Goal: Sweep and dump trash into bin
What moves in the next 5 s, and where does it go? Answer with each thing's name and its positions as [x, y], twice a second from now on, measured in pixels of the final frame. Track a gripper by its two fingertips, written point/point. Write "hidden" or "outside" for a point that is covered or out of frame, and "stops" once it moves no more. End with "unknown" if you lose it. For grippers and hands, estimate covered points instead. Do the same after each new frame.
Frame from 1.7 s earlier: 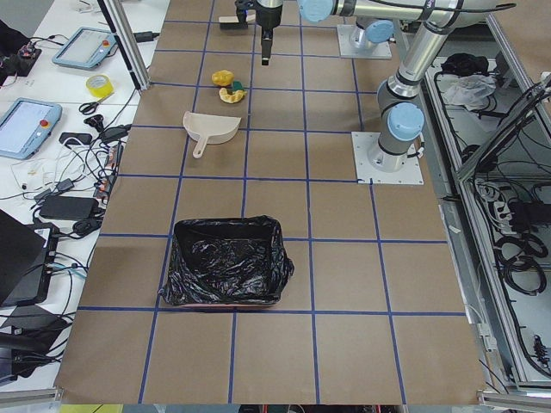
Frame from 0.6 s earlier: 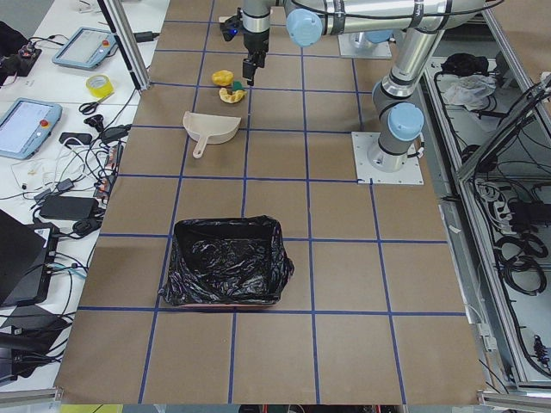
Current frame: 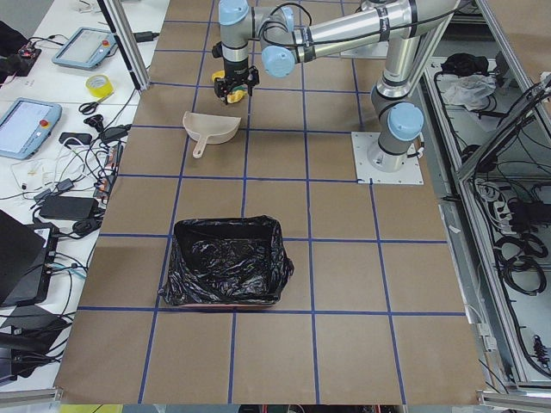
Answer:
beige hand brush with black bristles: [239, 21] [239, 21] [239, 21] [239, 21] [239, 21] [239, 21] [239, 20] [236, 19] [233, 17] [232, 23] [235, 40]
robot's left gripper: [227, 104]/[249, 96] [219, 117]/[243, 113] [202, 125]/[224, 128] [191, 134]/[213, 138] [188, 143]/[211, 144] [185, 146]/[207, 146] [186, 147]/[208, 147] [190, 148]/[212, 147] [193, 148]/[213, 147] [198, 148]/[210, 147] [200, 147]/[208, 146]
robot's right gripper: outside outside [260, 2]/outside [262, 13]/[258, 2] [263, 19]/[259, 9] [264, 22]/[260, 13] [265, 23]/[263, 16] [264, 21]/[263, 18] [261, 19]/[260, 16] [257, 24]/[257, 21] [261, 43]/[261, 40]

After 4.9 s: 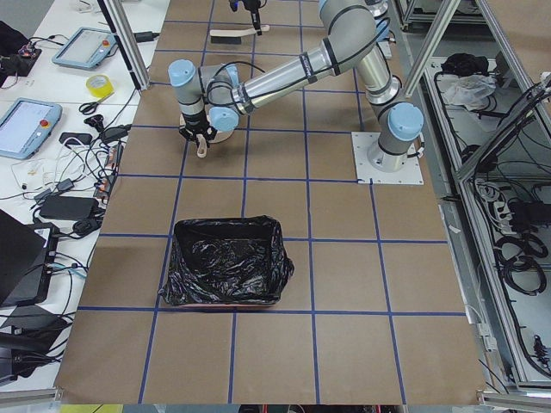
beige hand brush with black bristles: [232, 35] [239, 52] [246, 69] [244, 83] [238, 95] [232, 108] [230, 105] [228, 96] [226, 87] hidden hidden
robot's right gripper: [259, 37]/[259, 34] [266, 55]/[267, 51] [273, 70]/[274, 67] [269, 82]/[270, 78] [259, 98]/[261, 94] [254, 114]/[256, 111] [254, 121]/[255, 118] [254, 113]/[256, 110] [254, 99]/[255, 95] [243, 90]/[244, 86] [230, 93]/[231, 89]

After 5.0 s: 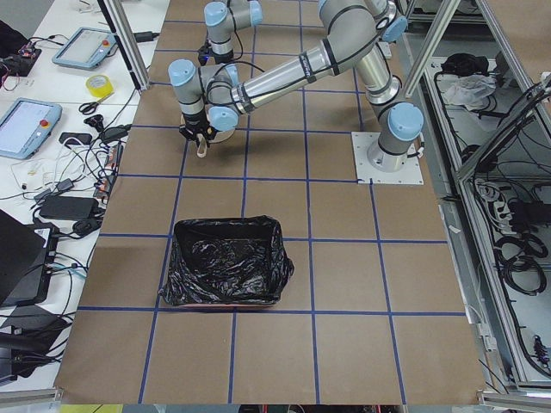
beige dustpan: [208, 128] [208, 128] [208, 128] [208, 128] [208, 128] [208, 128] [209, 133] [212, 143] [215, 152] [221, 172] [231, 206]
beige hand brush with black bristles: hidden hidden [200, 99] [202, 96] [206, 89] [210, 83] [215, 69] [221, 47] [227, 25] [231, 13] [233, 15]
yellow-orange toy potato: hidden hidden hidden hidden hidden hidden hidden hidden hidden [215, 164] [222, 196]
green and yellow sponge: hidden hidden hidden hidden hidden hidden hidden hidden hidden [232, 172] [239, 206]
robot's left gripper: [200, 147]/[208, 146] [200, 147]/[208, 146] [200, 147]/[208, 146] [200, 146]/[208, 146] [200, 146]/[208, 146] [200, 146]/[208, 146] [199, 145]/[208, 145] [198, 148]/[207, 147] [199, 166]/[208, 167] [208, 196]/[218, 196] [212, 234]/[223, 235]
robot's right gripper: [230, 93]/[231, 89] [223, 99]/[224, 96] [223, 104]/[224, 100] [226, 108]/[227, 104] [233, 113]/[234, 109] [238, 108]/[239, 104] [237, 72]/[239, 69] [248, 35]/[249, 32] [252, 17]/[253, 14] [257, 18]/[258, 16] [261, 20]/[261, 17]

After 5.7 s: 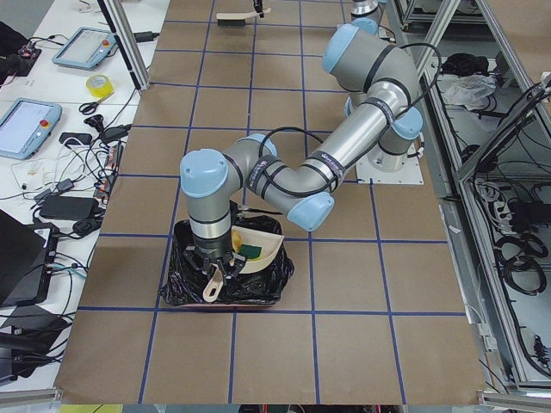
beige dustpan: [244, 253] [240, 260] [236, 267] [232, 273] [227, 273] [222, 243] [218, 208] [213, 174] [201, 149] [192, 128] [196, 123]
yellow-orange toy potato: [232, 240] [235, 241] [238, 243] [241, 245] [246, 253] stops
green and yellow sponge: [250, 252] [247, 252] [244, 251] [242, 251] hidden hidden hidden [240, 274] stops
robot's left gripper: [213, 281]/[225, 283] [200, 287]/[212, 291] [190, 282]/[202, 287] [189, 280]/[201, 285] [182, 276]/[194, 282] [184, 263]/[195, 269] [185, 232]/[196, 237] [179, 191]/[190, 194] [175, 157]/[186, 159] [179, 148]/[188, 148] [183, 144]/[192, 144]
robot's right gripper: [262, 20]/[262, 17] [262, 20]/[262, 17] [262, 22]/[263, 19] [261, 21]/[261, 12] outside outside outside outside stops

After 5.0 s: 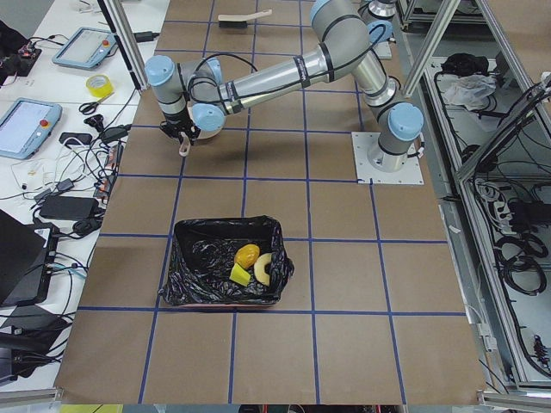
beige dustpan: [195, 123] [200, 122] [205, 122] [208, 123] [209, 125] stops
robot's left gripper: [183, 144]/[192, 144] [188, 144]/[197, 144] [193, 141]/[201, 140] [197, 142]/[205, 142] [198, 144]/[206, 144] [196, 143]/[207, 143] [198, 127]/[210, 126] [209, 104]/[221, 101] [221, 88]/[235, 80] [235, 80]/[246, 69] [245, 75]/[250, 61]

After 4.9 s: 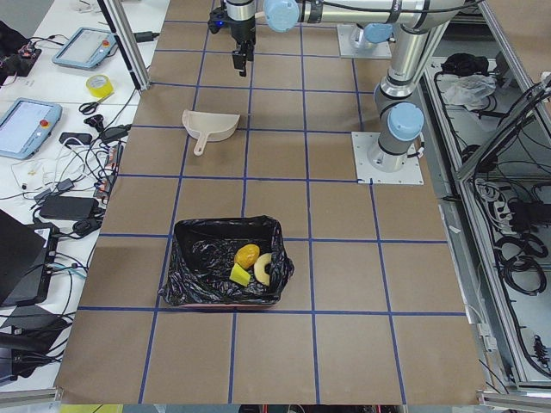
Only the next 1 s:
robot's left gripper: [243, 76]/[250, 63] [248, 73]/[250, 58] [254, 63]/[255, 49]

